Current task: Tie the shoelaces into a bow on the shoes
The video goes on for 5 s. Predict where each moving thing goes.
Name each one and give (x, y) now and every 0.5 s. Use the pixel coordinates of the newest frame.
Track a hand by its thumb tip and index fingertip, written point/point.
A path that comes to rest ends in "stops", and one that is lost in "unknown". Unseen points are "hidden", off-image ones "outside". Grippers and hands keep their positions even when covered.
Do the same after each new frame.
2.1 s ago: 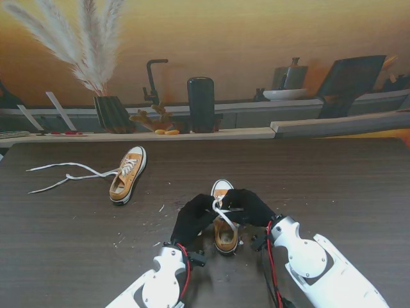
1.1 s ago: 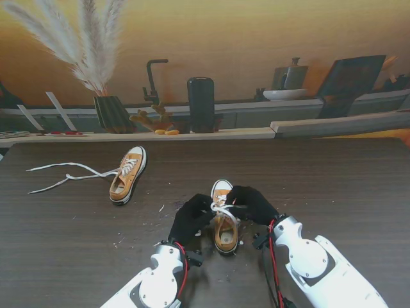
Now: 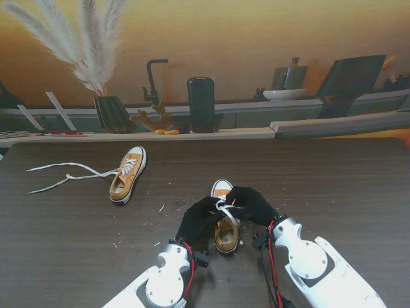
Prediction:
left black-gloved robot hand: (224, 212)/(220, 203) (223, 214)/(219, 204) (217, 212)/(215, 205) (209, 212)/(208, 205) (204, 213)/(202, 206) (198, 214)/(196, 208) (191, 216)/(190, 209) (186, 218)/(184, 211) (181, 219)/(180, 212) (179, 218)/(177, 210) (176, 215)/(175, 200)
right black-gloved robot hand: (229, 210)/(225, 203) (228, 210)/(225, 203) (232, 210)/(229, 203) (238, 207)/(236, 201) (243, 206)/(245, 200) (248, 208)/(251, 202) (254, 211)/(257, 206) (259, 215)/(263, 210) (263, 219)/(268, 214) (267, 221)/(272, 215) (267, 213)/(271, 203)

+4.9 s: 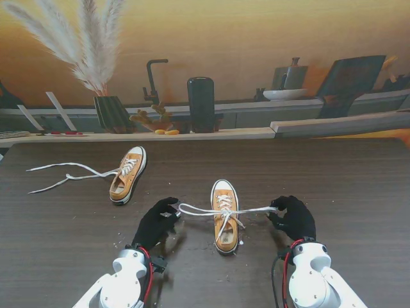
orange canvas sneaker with white laces: (225, 216) (225, 216) (225, 216) (225, 216) (225, 216) (225, 216) (228, 213) (234, 202) (251, 181) (261, 170) (260, 173)
left black-gloved robot hand: (178, 214)/(177, 201) (168, 216)/(161, 193) (162, 231)/(157, 207) (157, 248)/(153, 221) (156, 254)/(154, 227) (156, 257)/(155, 230) (155, 257)/(155, 231) (155, 257)/(155, 232) (157, 258)/(157, 232) (158, 259)/(158, 233) (160, 260)/(160, 235)
right black-gloved robot hand: (269, 214)/(272, 205) (259, 209)/(264, 189) (246, 213)/(245, 194) (231, 227)/(223, 197) (227, 230)/(215, 198) (229, 234)/(213, 198) (232, 221)/(219, 202) (239, 206)/(229, 191) (254, 183)/(245, 169) (263, 171)/(255, 159) (262, 174)/(254, 160)

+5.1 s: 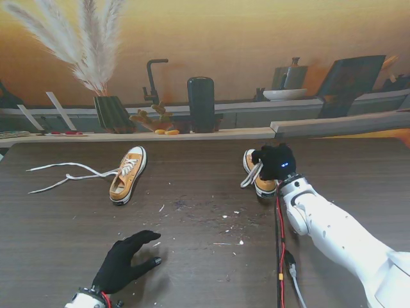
left black-gloved robot hand: (160, 260)/(160, 235) (160, 261)/(160, 236) (159, 262)/(160, 236) (159, 263)/(159, 237) (161, 259)/(161, 234) (160, 237)/(160, 214) (141, 194)/(148, 175) (124, 184)/(135, 161) (122, 186)/(135, 163) (122, 187)/(136, 166) (122, 186)/(139, 167)
right black-gloved robot hand: (262, 175)/(254, 160) (259, 186)/(252, 166) (254, 198)/(250, 174) (250, 212)/(247, 186) (243, 236)/(245, 207) (242, 241)/(246, 214) (241, 242)/(247, 216) (241, 243)/(246, 218) (241, 243)/(245, 218) (240, 243)/(244, 219) (239, 243)/(241, 219)

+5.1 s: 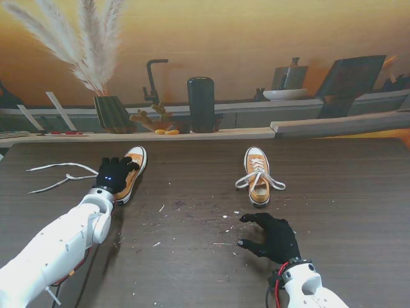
orange canvas sneaker with white laces: (129, 175) (129, 176) (148, 182) (167, 198) (182, 215) (186, 224) stops
left black-gloved robot hand: (122, 185)/(139, 167) (127, 184)/(135, 175) (142, 191)/(152, 179) (162, 210)/(170, 197) (180, 227)/(187, 214) (188, 233)/(196, 222) (190, 228)/(196, 212) (186, 219)/(186, 197) (155, 226)/(159, 209) (139, 233)/(142, 219) (139, 234)/(142, 221)
right black-gloved robot hand: (238, 243)/(241, 219) (236, 243)/(238, 223) (236, 242)/(238, 223) (236, 242)/(238, 223) (237, 243)/(238, 223) (237, 243)/(238, 223) (237, 243)/(238, 223) (235, 243)/(236, 224) (228, 243)/(229, 223) (217, 241)/(219, 218) (199, 233)/(203, 212)

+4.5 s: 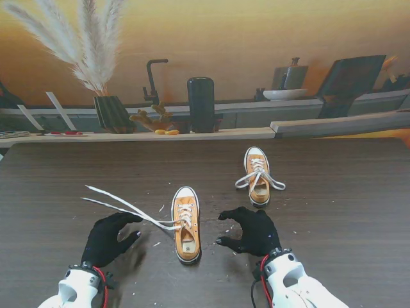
left black-gloved robot hand: (139, 233)/(142, 219) (139, 234)/(143, 221) (138, 236)/(143, 223) (139, 236)/(143, 223) (139, 235)/(143, 223) (137, 235)/(142, 224) (138, 235)/(143, 224) (140, 235)/(144, 225) (140, 236)/(145, 225) stops
right black-gloved robot hand: (217, 241)/(219, 218) (197, 232)/(202, 211) (178, 224)/(184, 205) (176, 224)/(183, 210) (182, 223)/(184, 215) (181, 220)/(183, 213) (180, 217)/(179, 209) (181, 219)/(172, 207) (187, 217)/(181, 208) (192, 217)/(187, 210) (199, 222)/(191, 211)

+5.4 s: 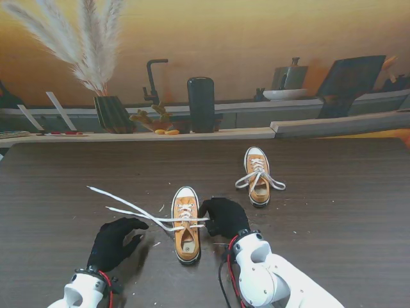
right black-gloved robot hand: (206, 223)/(201, 216) (210, 226)/(208, 217) (215, 229)/(216, 219) (217, 231)/(221, 220) (210, 232)/(211, 221) (202, 233)/(200, 223) (198, 231)/(195, 222) (195, 227)/(195, 220) (193, 223)/(195, 218) (191, 220)/(193, 215) (201, 222)/(193, 214)

